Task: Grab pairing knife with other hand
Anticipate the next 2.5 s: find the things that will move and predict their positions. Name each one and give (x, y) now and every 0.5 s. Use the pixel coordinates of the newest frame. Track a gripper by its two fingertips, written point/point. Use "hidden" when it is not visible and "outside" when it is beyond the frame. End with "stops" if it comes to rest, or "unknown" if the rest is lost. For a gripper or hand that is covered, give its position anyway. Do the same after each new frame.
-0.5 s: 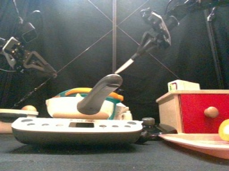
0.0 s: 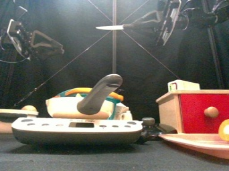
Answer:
paring knife with dark handle: (121, 27) (112, 31) (104, 34) (96, 37) (93, 42) (91, 46)
left gripper: (62, 46)/(63, 52) (66, 42)/(67, 48) (69, 38)/(70, 44) (73, 33)/(74, 40) (71, 38)/(71, 42) (69, 42)/(69, 45)
right gripper: (130, 25)/(130, 27) (122, 29)/(122, 31) (115, 32)/(114, 34) (107, 35)/(107, 38) (106, 40)/(105, 43) (104, 45)/(104, 49)

